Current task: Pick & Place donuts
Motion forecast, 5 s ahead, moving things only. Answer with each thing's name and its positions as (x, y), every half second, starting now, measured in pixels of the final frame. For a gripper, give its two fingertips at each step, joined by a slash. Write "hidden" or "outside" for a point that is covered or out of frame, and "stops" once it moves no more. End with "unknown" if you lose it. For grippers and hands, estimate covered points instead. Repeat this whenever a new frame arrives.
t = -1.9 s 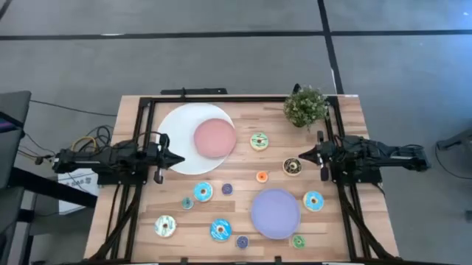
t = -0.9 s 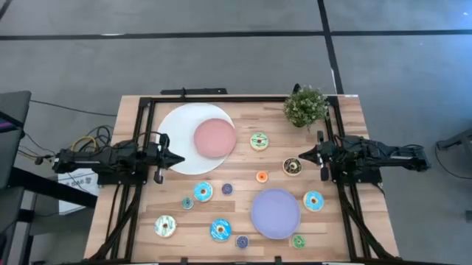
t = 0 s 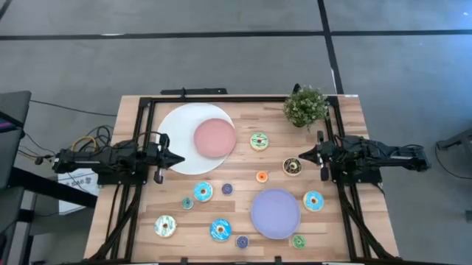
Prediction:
robot's left gripper: (185, 159)/(185, 159) (185, 159)/(185, 159) (186, 151)/(186, 151) (200, 151)/(200, 151) (208, 172)/(208, 172) (205, 175)/(206, 181) (202, 179)/(205, 190) (203, 178)/(204, 189) (203, 182)/(204, 192) (205, 183)/(206, 189) (218, 150)/(218, 156)

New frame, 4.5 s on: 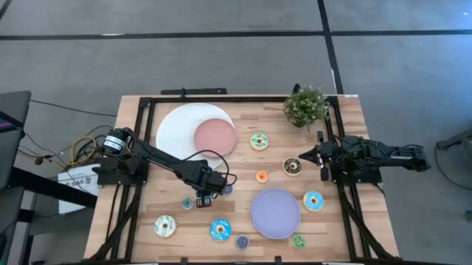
blue sprinkled donut: (208, 191) hidden hidden hidden hidden hidden (212, 128) stops
robot's left gripper: (205, 183)/(206, 189) (218, 150)/(218, 156) (210, 120)/(212, 124) (209, 121)/(210, 125) (209, 121)/(211, 125) (210, 123)/(212, 127) (210, 122)/(212, 127) (209, 122)/(212, 127) (208, 119)/(212, 128) (205, 115)/(210, 124) (207, 135)/(210, 140)

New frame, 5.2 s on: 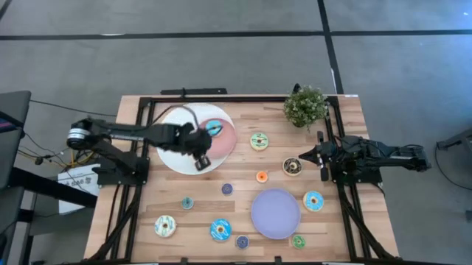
robot's left gripper: (205, 149)/(205, 149) (196, 168)/(196, 169) (195, 171)/(195, 171) (195, 166)/(195, 166) (191, 167)/(191, 167) (193, 165)/(193, 165) (192, 163)/(192, 163) stops
robot's right gripper: (299, 157)/(299, 157) (299, 157)/(299, 157) (298, 155)/(298, 155) (299, 152)/(299, 152) (283, 152)/(283, 152) (261, 156)/(261, 156) (253, 174)/(256, 170) (253, 183)/(260, 177) (255, 181)/(259, 177) (254, 179)/(261, 172) (255, 180)/(264, 172)

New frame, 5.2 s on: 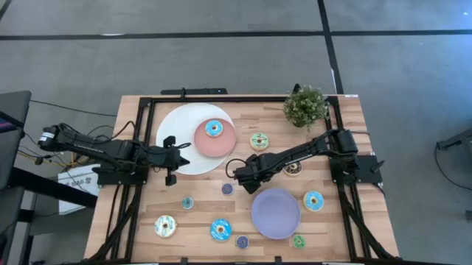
purple plate: (276, 213) (276, 213) (276, 213) (276, 213) (276, 213) (276, 213) (282, 212) (286, 211) stops
robot's right gripper: (257, 180)/(267, 172) (259, 181)/(264, 176) (259, 179)/(261, 178) (259, 179)/(259, 179) (264, 195)/(264, 195) (271, 216)/(271, 216) (269, 211)/(269, 211) (272, 210)/(272, 210) (274, 204)/(274, 204) (275, 206)/(276, 206) (272, 208)/(276, 206)

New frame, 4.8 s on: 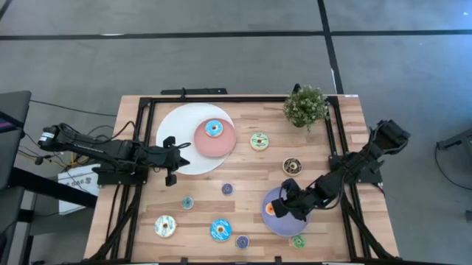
chocolate sprinkled donut: (292, 166) (292, 166) hidden hidden (292, 166) (292, 166) (292, 166) (292, 166) hidden hidden (226, 139)
robot's right gripper: (274, 208)/(277, 207) (273, 193)/(275, 191) (270, 176)/(271, 175) (293, 167)/(293, 167) (298, 165)/(305, 163) (294, 165)/(305, 161) (293, 168)/(301, 165) (290, 166)/(294, 165) (246, 147)/(249, 145) (225, 133)/(228, 131) (226, 137)/(230, 136)

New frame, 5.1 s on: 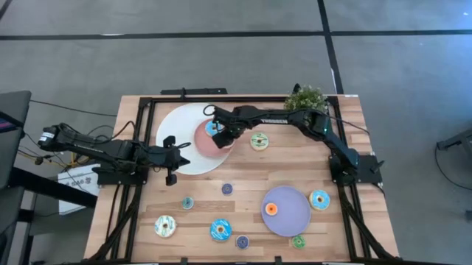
robot's left gripper: (190, 162)/(190, 162) (190, 162)/(190, 162) (190, 162)/(190, 162) (190, 162)/(190, 162) (190, 162)/(190, 162) (191, 164)/(191, 164) (201, 175)/(201, 175) (216, 181)/(216, 182) (230, 180)/(229, 192) stops
robot's right gripper: (227, 138)/(230, 136) (227, 137)/(230, 135) (226, 139)/(230, 136) (225, 140)/(232, 134) (231, 130)/(238, 124) (240, 172)/(241, 169) (262, 191)/(262, 191) (268, 185)/(268, 185) (275, 186)/(275, 186) (281, 181)/(281, 181) (281, 182)/(281, 182)

